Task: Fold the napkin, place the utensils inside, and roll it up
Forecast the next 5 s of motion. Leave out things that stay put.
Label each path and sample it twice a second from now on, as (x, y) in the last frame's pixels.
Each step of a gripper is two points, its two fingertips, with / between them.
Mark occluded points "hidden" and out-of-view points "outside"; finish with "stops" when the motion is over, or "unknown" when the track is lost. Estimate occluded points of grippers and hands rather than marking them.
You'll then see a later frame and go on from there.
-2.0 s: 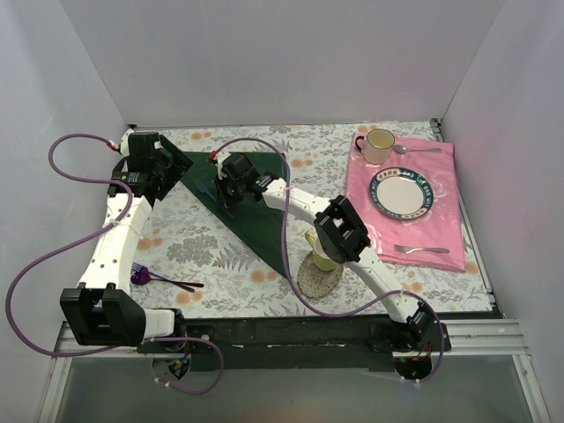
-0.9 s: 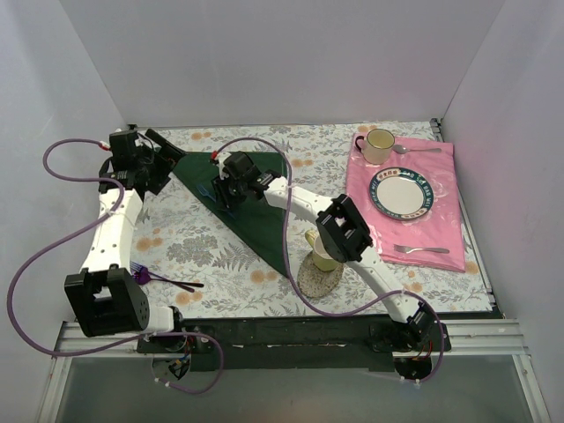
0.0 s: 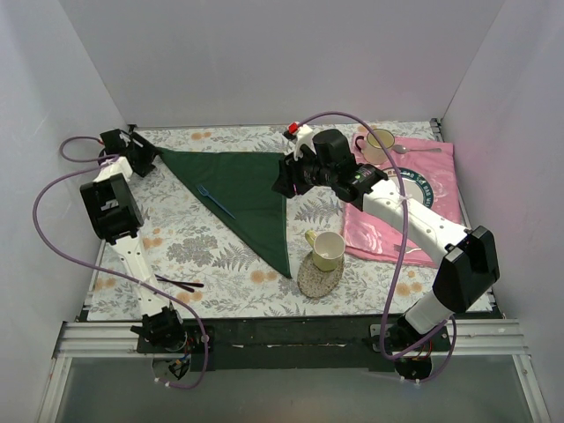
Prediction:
dark green napkin: (245, 195) (246, 195) (247, 195) (251, 197) (254, 200) stops
robot's left gripper: (154, 166)/(163, 152) (159, 156)/(160, 154) (179, 150)/(180, 149) (214, 162)/(215, 161) (236, 184)/(237, 183) (243, 198)/(245, 197) (242, 204)/(244, 203) (241, 212)/(243, 211) (236, 214)/(245, 208) (213, 203)/(224, 193) (203, 206)/(209, 197)
robot's right gripper: (272, 188)/(282, 181) (271, 189)/(281, 182) (278, 205)/(288, 198) (284, 211)/(294, 204) (285, 216)/(295, 209) (285, 217)/(295, 210) (285, 219)/(295, 212) stops

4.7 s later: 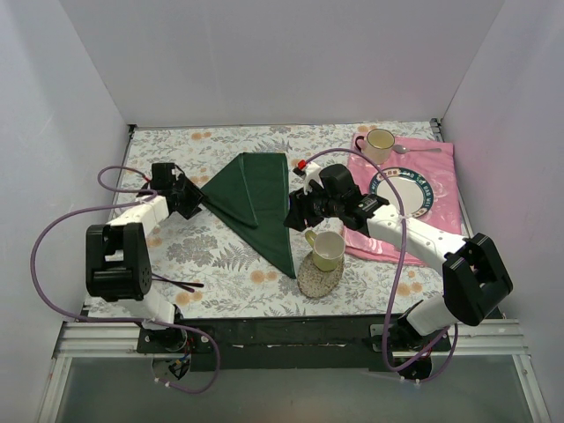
robot's left gripper: (201, 208)/(209, 198) (203, 202)/(209, 194) (207, 201)/(210, 197) (203, 197)/(204, 195) (199, 197)/(202, 192) (193, 194)/(198, 184) (204, 192)/(205, 189) (200, 192)/(202, 190) (196, 189)/(202, 180) (255, 214)/(263, 213) (286, 263)/(296, 272)
robot's right gripper: (284, 222)/(294, 216) (284, 222)/(294, 216) (284, 222)/(294, 215) (284, 223)/(294, 216) (284, 224)/(294, 216) (256, 223)/(265, 217) (230, 226)/(234, 223) (232, 231)/(237, 228) (234, 222)/(239, 219) (302, 180)/(312, 175) (318, 192)/(329, 187)

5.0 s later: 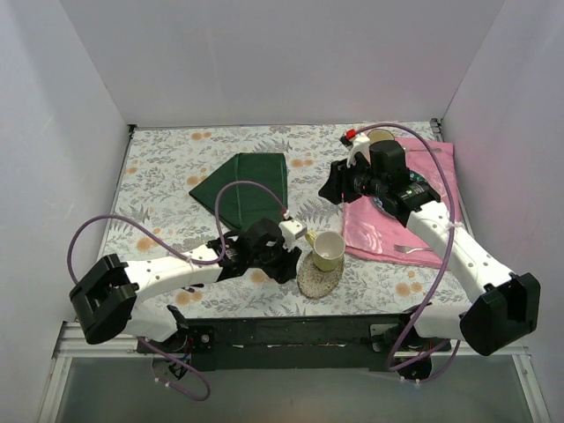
dark green napkin: (252, 203) (252, 203) (252, 202) (250, 199) (246, 193) (241, 187) stops
robot's left gripper: (286, 264)/(296, 273) (284, 267)/(294, 279) (285, 266)/(293, 274) (282, 259)/(284, 261) (245, 205)/(246, 205) (217, 190)/(218, 188) (211, 185)/(211, 184) (207, 186)/(211, 180) (187, 180)/(200, 168) (205, 185)/(210, 179) (199, 194)/(205, 188)
robot's right gripper: (319, 192)/(330, 187) (324, 194)/(335, 189) (325, 197)/(336, 192) (324, 198)/(335, 193) (317, 202)/(327, 197) (313, 200)/(323, 195) (303, 202)/(312, 198) (281, 201)/(290, 197) (260, 190)/(269, 187) (259, 191)/(264, 190) (266, 192)/(272, 190)

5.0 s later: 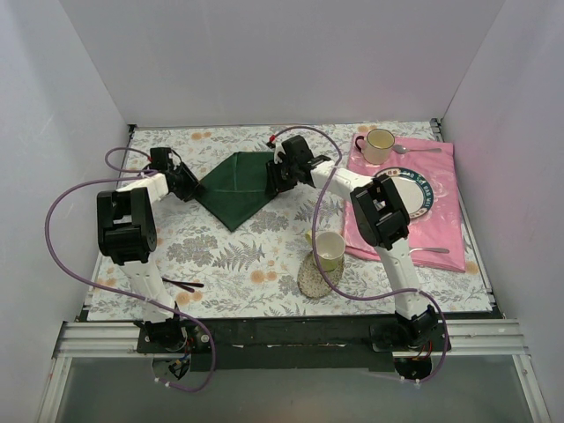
robot's left gripper: (200, 194)/(205, 188) (194, 184)/(203, 176) (190, 191)/(200, 180) (178, 181)/(187, 164) (191, 207)/(196, 195) (195, 210)/(201, 198) (201, 206)/(205, 197) (204, 204)/(206, 201) stops
robot's right gripper: (266, 192)/(272, 191) (267, 189)/(272, 188) (267, 187)/(274, 184) (226, 199)/(242, 181) (218, 210)/(227, 196) (220, 210)/(230, 198) (218, 211)/(229, 200) (219, 220)/(231, 205) (214, 220)/(224, 204) (214, 217)/(222, 203) (218, 211)/(219, 209)

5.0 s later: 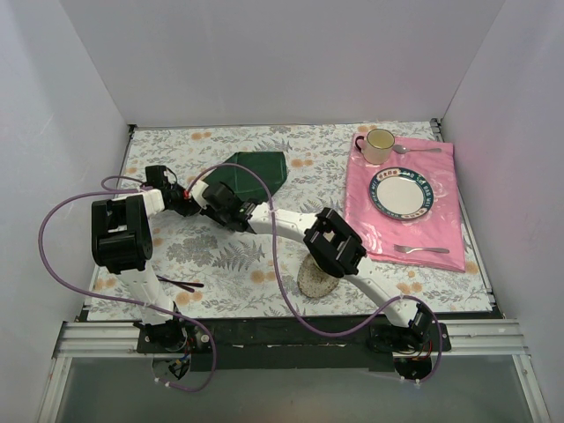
dark green napkin: (242, 185) (246, 183) (249, 182) (250, 182) (250, 183) (250, 184) (250, 184) (250, 184) (252, 183) (255, 183) (259, 182)
robot's left gripper: (206, 206)/(207, 204) (199, 205)/(206, 192) (208, 209)/(217, 192) (215, 202)/(219, 196) (215, 202)/(217, 200) (216, 202)/(217, 200) (216, 202)/(218, 200) (217, 202)/(218, 200) (216, 201)/(218, 199) (212, 199)/(220, 189) (215, 192)/(219, 185)
robot's right gripper: (218, 211)/(219, 210) (221, 208)/(221, 208) (232, 206)/(232, 206) (231, 208)/(231, 208) (232, 209)/(233, 208) (224, 220)/(230, 208) (224, 220)/(230, 206) (227, 215)/(233, 203) (230, 206)/(231, 203) (233, 208)/(233, 208) (244, 207)/(244, 207)

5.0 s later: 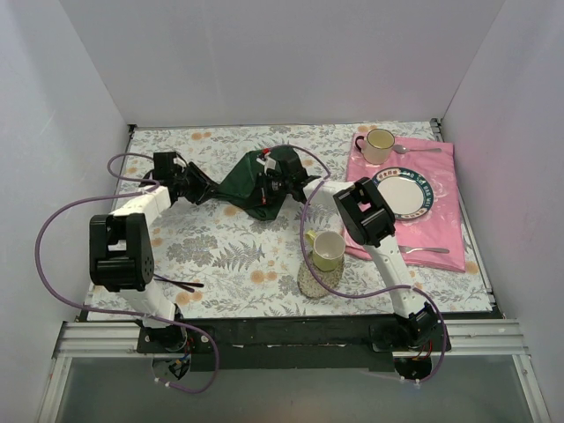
robot's left gripper: (216, 194)/(221, 186) (224, 207)/(234, 192) (219, 197)/(229, 183) (221, 194)/(230, 182) (216, 201)/(227, 186) (238, 205)/(247, 192) (240, 202)/(242, 199) (242, 202)/(244, 201) (242, 205)/(244, 204) stops
robot's right gripper: (243, 207)/(243, 207) (244, 207)/(244, 207) (244, 208)/(244, 208) (244, 207)/(244, 207) (244, 207)/(244, 207) (244, 207)/(244, 207) (244, 206)/(244, 206) (244, 206)/(245, 205) (240, 211)/(246, 205) (240, 207)/(249, 195) (245, 219)/(251, 208)

